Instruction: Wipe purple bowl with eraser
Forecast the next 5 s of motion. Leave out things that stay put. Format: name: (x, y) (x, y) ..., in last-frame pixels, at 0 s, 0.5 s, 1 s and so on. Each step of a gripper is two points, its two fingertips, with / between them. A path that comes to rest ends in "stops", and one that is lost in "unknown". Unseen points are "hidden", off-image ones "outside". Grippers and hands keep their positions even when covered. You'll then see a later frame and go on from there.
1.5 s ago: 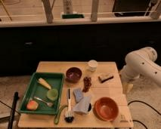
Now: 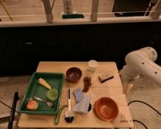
robot's right gripper: (125, 94)/(121, 76) (121, 94)/(115, 76) (119, 92)/(113, 76) (118, 91)/(111, 75) (117, 89)/(110, 74) (116, 88)/(110, 73) stops

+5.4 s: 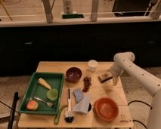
whiteboard eraser: (106, 78) (106, 78) (106, 78) (106, 78) (108, 78) (109, 76) (110, 74) (108, 73) (105, 73) (102, 73) (99, 73)
robot's right gripper: (114, 86)/(107, 73) (112, 86)/(104, 73) (111, 86)/(103, 74) (110, 83)/(105, 76) (109, 78)/(108, 77) (111, 75)/(110, 74) (112, 73)/(111, 72) (111, 73)/(110, 72) (109, 73)/(109, 72) (107, 72)/(107, 71) (105, 71)/(104, 70)

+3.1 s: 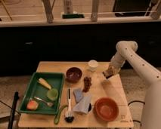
whiteboard eraser: (110, 73) (107, 73) (104, 73) (101, 73) (98, 73) (95, 73) (93, 73) (90, 73) (87, 73) (84, 73) (81, 73)
robot's right gripper: (111, 73)/(111, 72) (110, 73)/(110, 72) (109, 72)/(108, 72) (107, 72)/(106, 71) (104, 71)/(103, 70) (101, 71)/(100, 70) (97, 71)/(96, 70) (93, 70)/(92, 69) (89, 69)/(88, 69) (85, 70)/(84, 69) (82, 70)/(82, 70)

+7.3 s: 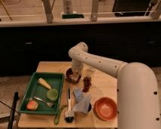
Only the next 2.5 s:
whiteboard eraser: (76, 78) (75, 76) (74, 74) (72, 75) (68, 78) (74, 78)
robot's right gripper: (77, 75)/(76, 74) (77, 74)/(76, 74) (77, 72)/(77, 71) (72, 71)/(71, 71) (68, 75)/(67, 75) (74, 77)/(74, 77)

